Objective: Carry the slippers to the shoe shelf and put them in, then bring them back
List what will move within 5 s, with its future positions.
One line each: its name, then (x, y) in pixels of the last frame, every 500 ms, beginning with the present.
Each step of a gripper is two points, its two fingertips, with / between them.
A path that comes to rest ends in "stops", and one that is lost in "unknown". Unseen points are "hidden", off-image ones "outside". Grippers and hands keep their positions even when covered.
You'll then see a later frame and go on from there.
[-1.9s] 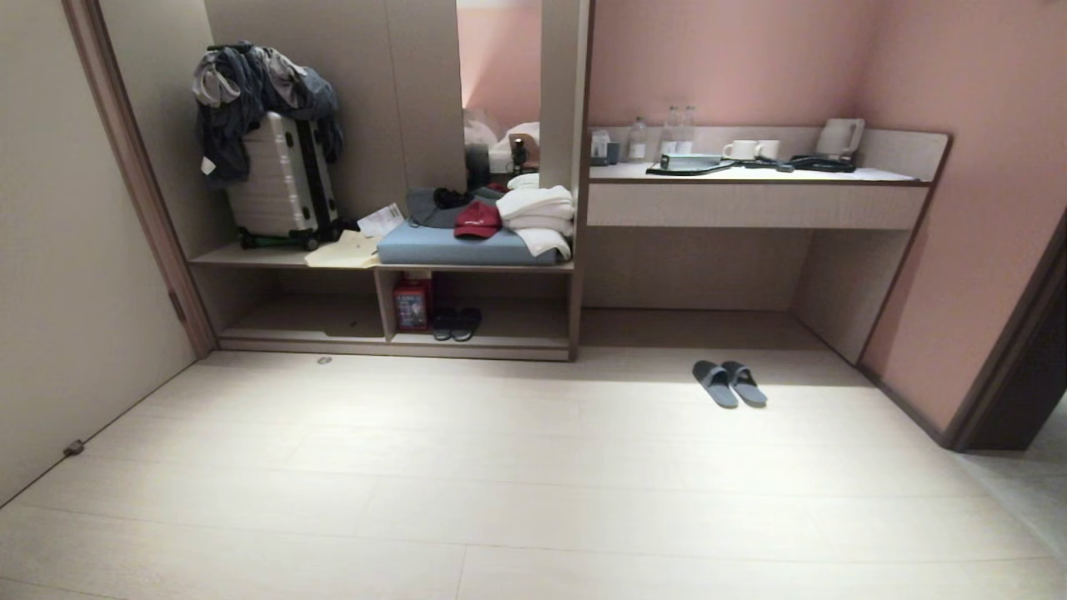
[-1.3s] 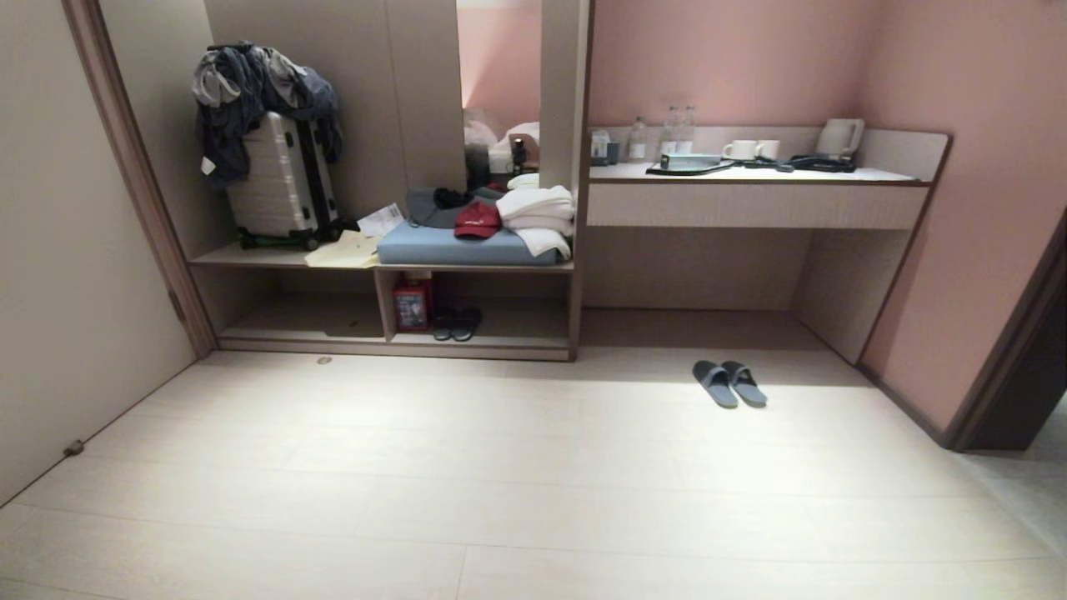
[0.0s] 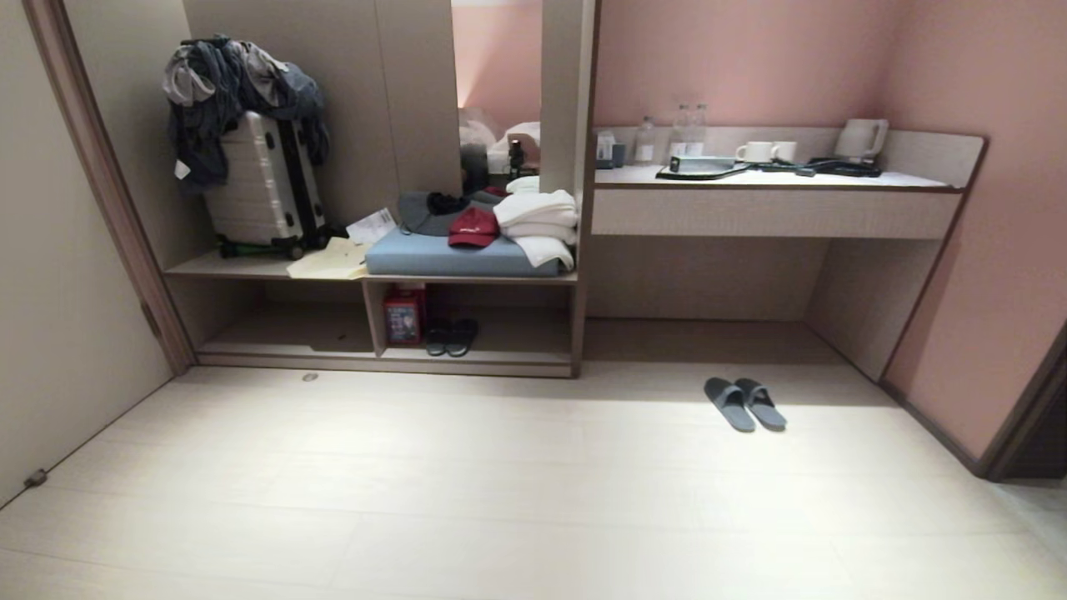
gray slipper: (729, 403) (741, 422) (758, 446) (775, 471) (792, 495) (813, 527) (834, 558) (847, 577) (843, 580) (805, 582) (765, 585)
gray slipper: (760, 403) (774, 422) (793, 446) (813, 469) (832, 493) (855, 525) (880, 557) (894, 576) (892, 579) (852, 582) (813, 585)

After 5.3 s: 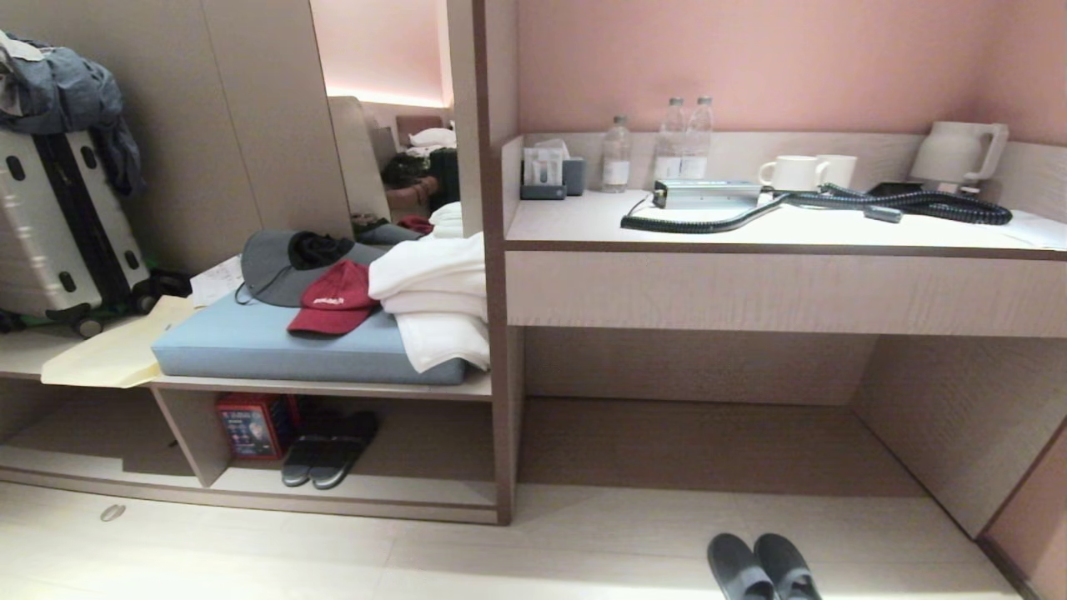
gray slipper: (744, 587) (702, 588) (662, 590) (654, 581) (657, 560) (658, 538) (661, 517) (663, 496) (667, 474) (672, 452) (679, 432)
gray slipper: (792, 587) (751, 588) (712, 590) (704, 582) (709, 562) (712, 540) (715, 519) (718, 498) (724, 476) (730, 454) (740, 433)

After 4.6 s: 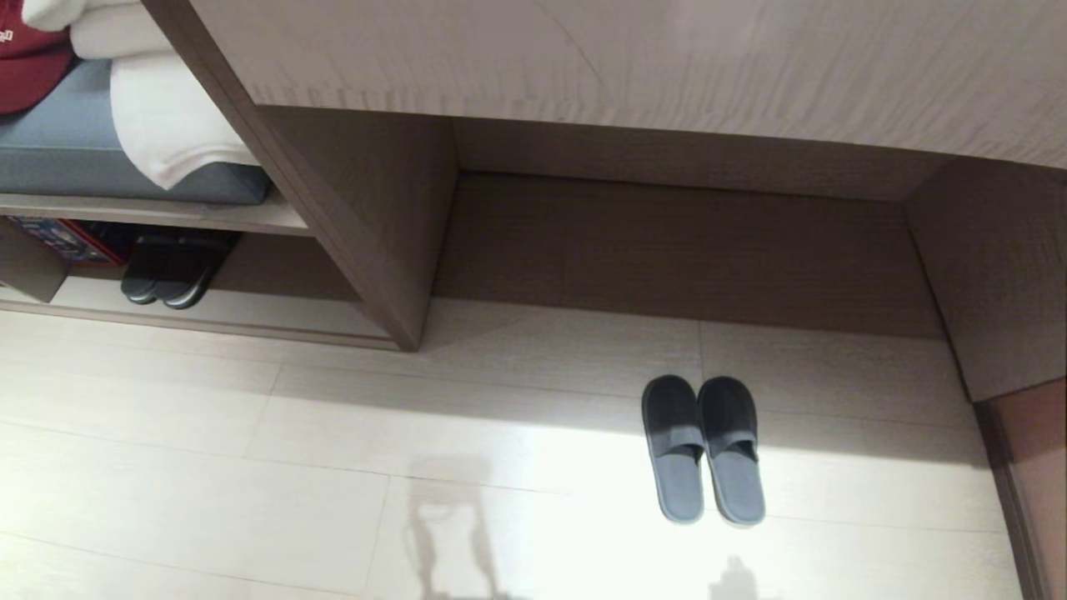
gray slipper: (673, 448) (681, 428) (691, 408) (703, 388) (717, 368) (735, 349) (759, 330) (763, 327) (767, 324) stops
gray slipper: (732, 450) (742, 429) (754, 410) (769, 390) (791, 371) (816, 352) (847, 333) (853, 330) (860, 327) stops
robot's right gripper: outside outside outside outside outside outside outside outside outside (994, 418)/(997, 417) (861, 367)/(896, 361)

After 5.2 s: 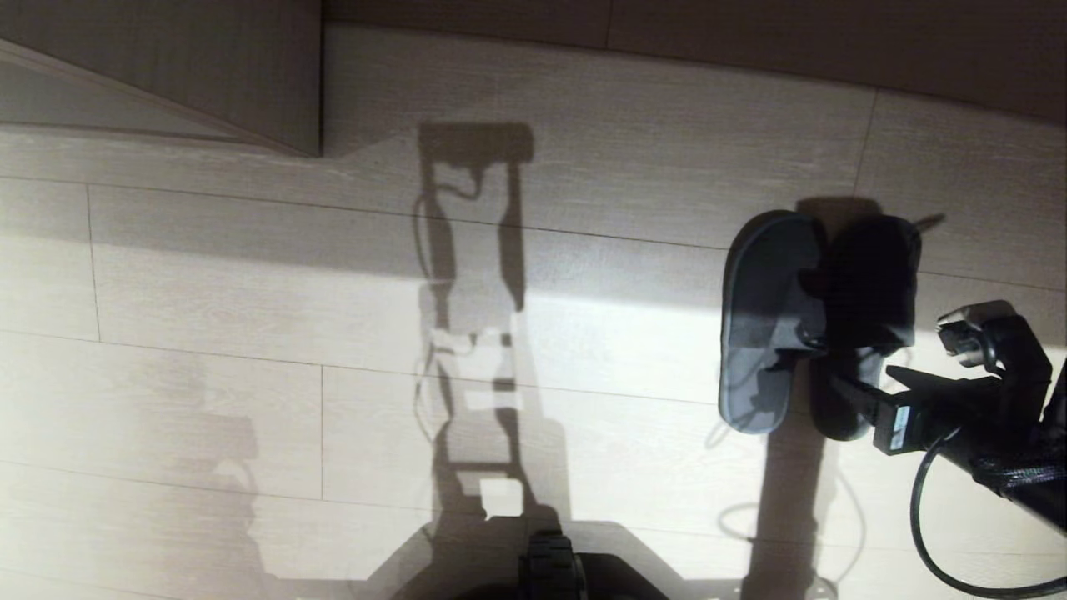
gray slipper: (770, 322) (770, 322) (770, 321) (767, 316) (780, 314) (817, 316) (854, 319) (938, 392) (1059, 525) hidden hidden
gray slipper: (865, 325) (865, 325) (865, 325) (865, 321) (868, 318) (901, 316) (934, 313) (952, 312) hidden hidden hidden
robot's right gripper: (837, 376)/(890, 368) (810, 355)/(885, 350) (783, 348)/(860, 348) (773, 313)/(852, 313) (787, 309)/(823, 309) (803, 311)/(813, 311) (854, 308)/(857, 308) (922, 329)/(925, 329) outside outside outside

